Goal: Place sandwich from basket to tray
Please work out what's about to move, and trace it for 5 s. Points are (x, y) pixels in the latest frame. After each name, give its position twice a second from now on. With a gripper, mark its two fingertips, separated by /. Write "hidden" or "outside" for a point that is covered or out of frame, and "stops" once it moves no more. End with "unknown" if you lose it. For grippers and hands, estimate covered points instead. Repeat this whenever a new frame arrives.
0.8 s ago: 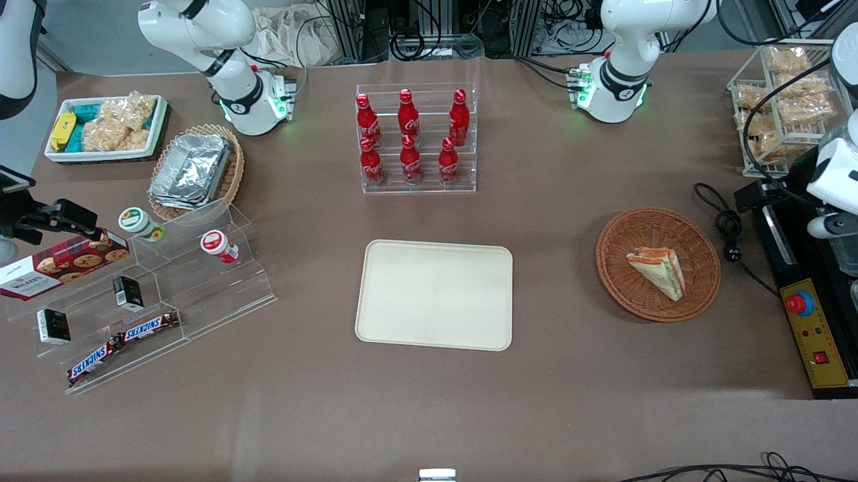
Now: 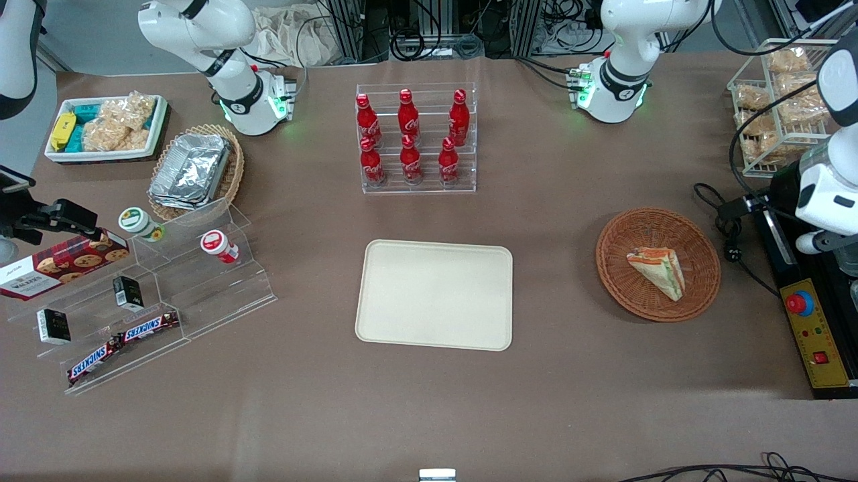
triangular sandwich: (660, 270) (660, 270) (660, 270) (660, 270) (660, 270) (660, 270) (668, 277) (708, 288) (591, 301) (524, 308) hidden
gripper: (725, 224)/(771, 208) (711, 251)/(738, 223) (699, 281)/(707, 246) (678, 281)/(686, 247) (668, 278)/(678, 245) (660, 276)/(665, 257) (673, 280)/(676, 270) (709, 289)/(712, 280) (585, 281)/(593, 277) (499, 294)/(507, 291) (492, 289)/(498, 287)

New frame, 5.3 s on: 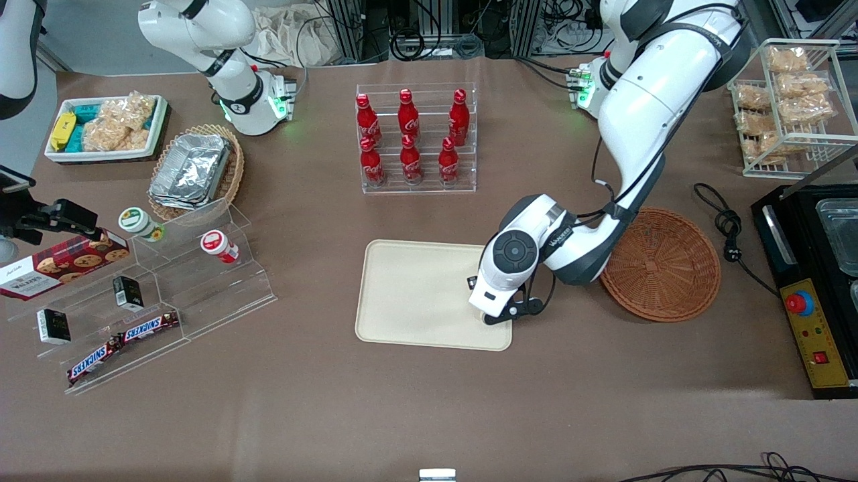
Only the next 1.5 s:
gripper: (492, 288)/(498, 286) (482, 295)/(510, 286) (532, 302)/(570, 284) (619, 273)/(659, 255)

